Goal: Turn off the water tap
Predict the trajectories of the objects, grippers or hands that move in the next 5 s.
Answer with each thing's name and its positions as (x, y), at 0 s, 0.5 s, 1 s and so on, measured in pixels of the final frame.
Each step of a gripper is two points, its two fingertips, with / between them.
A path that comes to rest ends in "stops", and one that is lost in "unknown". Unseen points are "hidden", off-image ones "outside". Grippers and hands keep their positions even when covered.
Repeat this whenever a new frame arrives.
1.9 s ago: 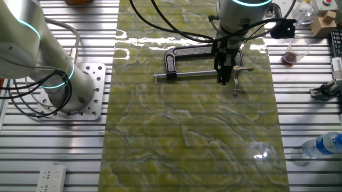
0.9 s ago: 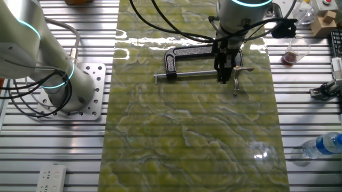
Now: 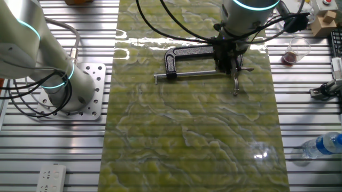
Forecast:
gripper: (220, 69)/(220, 69) (231, 73)/(231, 73) (240, 71)/(244, 73) (243, 68)/(251, 72) (243, 68)/(251, 71) (243, 68)/(251, 71) (243, 68)/(251, 71) (242, 66)/(252, 70) (247, 66)/(248, 67) (248, 65)/(248, 65) (250, 63)/(250, 63)

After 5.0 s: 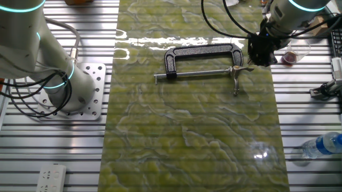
gripper: (250, 63)/(250, 63) (250, 63)/(250, 63) (249, 64)/(249, 64) (249, 65)/(249, 65) (250, 66)/(250, 66) (251, 69)/(251, 69) (249, 72)/(249, 72) (247, 75)/(247, 75) (245, 76)/(245, 76) (245, 77)/(245, 77) (248, 71)/(248, 71)

